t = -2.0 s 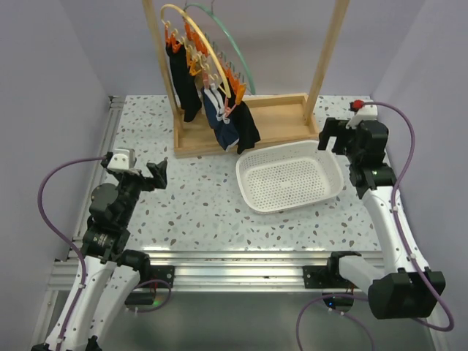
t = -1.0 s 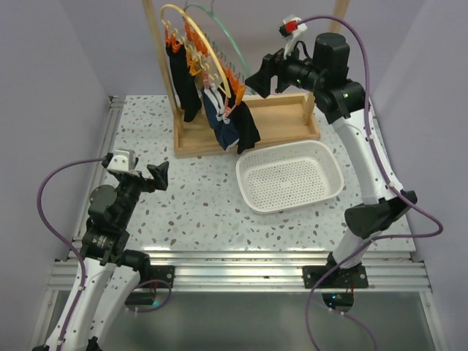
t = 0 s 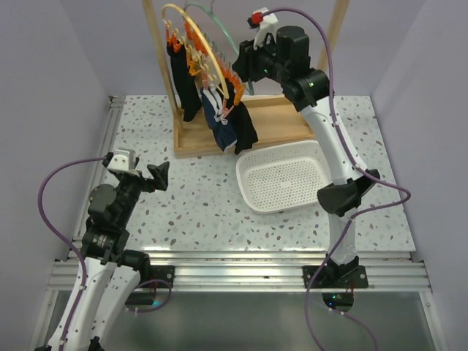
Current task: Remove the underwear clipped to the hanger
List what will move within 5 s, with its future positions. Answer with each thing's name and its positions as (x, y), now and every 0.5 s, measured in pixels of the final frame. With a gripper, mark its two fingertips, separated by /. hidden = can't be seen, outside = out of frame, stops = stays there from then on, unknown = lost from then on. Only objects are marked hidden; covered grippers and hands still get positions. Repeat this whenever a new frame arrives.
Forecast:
green clip hanger: (217, 49) (220, 47) (226, 46) (232, 40) (239, 39) (254, 48) (290, 64) (294, 109) (292, 153) (261, 179) (246, 156)
beige underwear: (200, 79) (200, 79) (202, 85) (203, 75) (205, 74) (229, 82) (251, 93) (252, 132) (248, 170) (223, 203) (202, 195)
black underwear: (239, 119) (245, 115) (249, 119) (252, 104) (254, 102) (273, 113) (297, 140) (311, 183) (320, 223) (302, 234) (289, 213)
robot's left gripper: (139, 158)/(167, 162) (139, 158)/(167, 162) (139, 158)/(167, 162) (139, 158)/(167, 162) (139, 158)/(167, 162) (140, 157)/(168, 161) (141, 156)/(169, 161) (145, 156)/(173, 162) (148, 154)/(175, 163) (152, 155)/(178, 167) (165, 161)/(186, 175)
robot's right gripper: (233, 67)/(243, 62) (237, 60)/(239, 59) (240, 48)/(243, 47) (250, 37)/(252, 36) (257, 35)/(260, 34) (271, 49)/(274, 47) (310, 73)/(313, 72) (335, 115)/(338, 113) (336, 175)/(339, 171) (309, 189)/(310, 185) (296, 164)/(297, 161)

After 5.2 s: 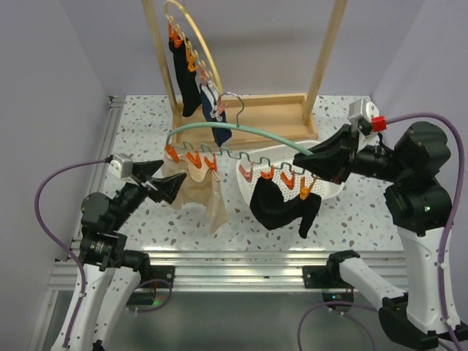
green clip hanger: (242, 148) (238, 141) (237, 140) (237, 140) (238, 139) (237, 137) (234, 136) (227, 138) (223, 137) stops
beige underwear: (195, 192) (199, 183) (200, 182) (200, 182) (203, 190) (220, 193) (215, 191) (210, 191) (209, 190) (209, 193) (207, 196)
black underwear: (285, 207) (282, 201) (282, 200) (282, 200) (281, 200) (280, 198) (273, 197) (263, 198) (260, 197) stops
robot's left gripper: (163, 161)/(185, 172) (166, 154)/(187, 160) (162, 141)/(183, 147) (166, 140)/(182, 144) (175, 139)/(175, 139) (152, 141)/(174, 146) (167, 154)/(184, 163) (177, 154)/(192, 162) (184, 154)/(201, 158) (189, 150)/(202, 152) (191, 149)/(201, 152)
robot's right gripper: (294, 158)/(295, 154) (290, 151)/(290, 147) (289, 149)/(290, 146) (289, 150)/(289, 146) (288, 149)/(289, 146) (287, 146)/(287, 143) (277, 144)/(277, 141) (261, 145)/(262, 142) (255, 144)/(256, 142) stops

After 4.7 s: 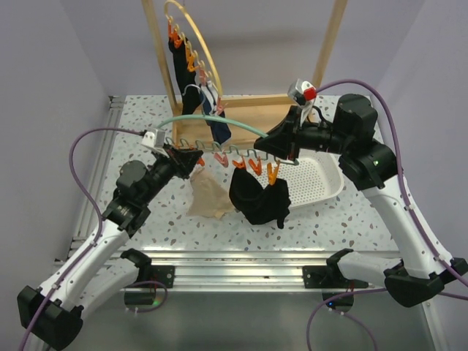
green clip hanger: (223, 137) (224, 134) (226, 131) (234, 109) (244, 120) (250, 131) (260, 127) (273, 120) (274, 123) (271, 126) (233, 134)
beige underwear: (210, 195) (204, 197) (206, 197) (206, 197) (206, 197) (211, 199) (240, 198) (265, 186) (274, 184) (281, 183) (281, 183)
black underwear: (260, 197) (258, 195) (258, 194) (268, 175) (280, 186) (287, 193) (296, 195) (309, 189) (309, 194) (305, 193) (273, 186)
robot's left gripper: (198, 150)/(199, 150) (184, 150)/(202, 157) (174, 159)/(194, 170) (187, 189)/(206, 195) (193, 207)/(215, 205) (215, 199)/(215, 199) (254, 182)/(254, 182) (289, 155)/(289, 155) (285, 142)/(300, 156) (248, 153)/(270, 173) (203, 172)/(223, 191)
robot's right gripper: (255, 144)/(256, 141) (256, 141)/(257, 138) (257, 138)/(258, 135) (271, 120)/(273, 117) (286, 130)/(288, 127) (292, 143)/(294, 140) (308, 141)/(311, 137) (323, 137)/(326, 133) (322, 140)/(325, 136) (316, 140)/(319, 136) (270, 135)/(271, 132)

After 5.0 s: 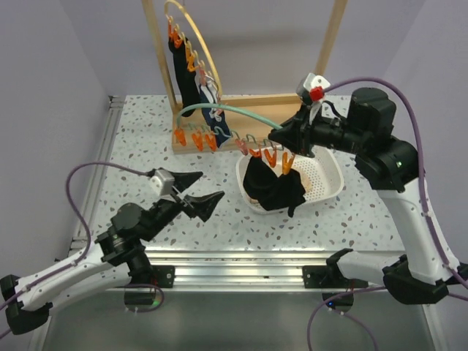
green clip hanger: (235, 134) (178, 136) (153, 127) (161, 132) (167, 137) (179, 133) stops
black underwear: (274, 186) (234, 181) (195, 183) (209, 175) (208, 186) (222, 177) (215, 180) (222, 182) (218, 181) stops
robot's left gripper: (203, 172)/(223, 191) (202, 169)/(221, 178) (168, 167)/(189, 163) (161, 161)/(186, 159) (162, 155)/(187, 153) (173, 146)/(196, 146) (179, 147)/(200, 149) (184, 149)/(203, 150) (167, 154)/(188, 154) (187, 157)/(205, 159) (189, 156)/(204, 156)
robot's right gripper: (269, 135)/(271, 131) (209, 136)/(210, 133) (176, 127)/(177, 123) (178, 133)/(179, 129) (183, 137)/(185, 133) (195, 133)/(197, 129) stops

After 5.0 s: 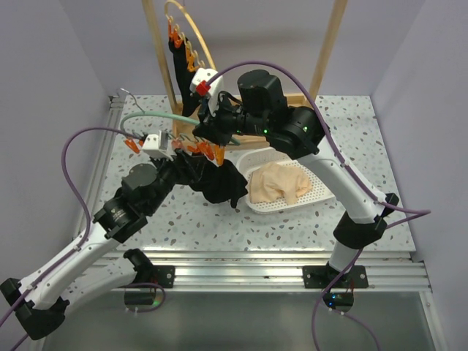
green clip hanger: (178, 131) (178, 131) (178, 130) (177, 130) (178, 130) (179, 130) (179, 131) (178, 132) (178, 130) (197, 130) (219, 130)
black underwear: (218, 181) (217, 181) (217, 181) (218, 184) (224, 192) (224, 193) (223, 192) (222, 191) (223, 195) (228, 201) (233, 204)
robot's left gripper: (190, 156)/(205, 156) (190, 150)/(204, 150) (192, 142)/(204, 142) (192, 140)/(198, 140) (179, 143)/(199, 144) (186, 158)/(206, 167) (212, 157)/(230, 167) (210, 148)/(227, 154) (223, 150)/(225, 150) (211, 148)/(229, 157) (191, 163)/(213, 176)
robot's right gripper: (194, 131)/(195, 128) (194, 131)/(195, 128) (193, 132)/(195, 129) (192, 132)/(194, 128) (192, 131)/(194, 128) (195, 129)/(196, 126) (194, 132)/(195, 129) (193, 132)/(195, 129) (192, 131)/(194, 128) (195, 131)/(196, 128) (233, 132)/(235, 129)

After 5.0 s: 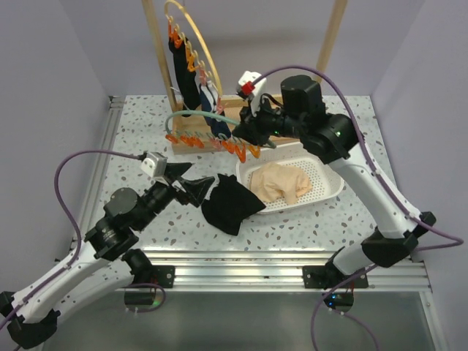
green clip hanger: (218, 130) (260, 135) (301, 139) (314, 126) (283, 83) (274, 49) (279, 42) (274, 43) (268, 45) (277, 45) (271, 46)
robot's left gripper: (191, 163)/(213, 176) (166, 166)/(192, 176) (160, 166)/(188, 174) (157, 167)/(185, 176) (154, 168)/(182, 177) (154, 168)/(182, 177) (155, 168)/(184, 177) (167, 171)/(195, 180) (206, 192)/(229, 205) (223, 207)/(241, 222) (235, 207)/(235, 208)
robot's right gripper: (233, 132)/(235, 129) (290, 163)/(291, 159) (348, 171)/(351, 168) (339, 144)/(342, 141) (294, 84)/(297, 82) (294, 43)/(298, 41) (298, 42)/(301, 41) (293, 50)/(304, 47) (312, 86)/(345, 70) (303, 159)/(326, 140) (302, 176)/(325, 156)

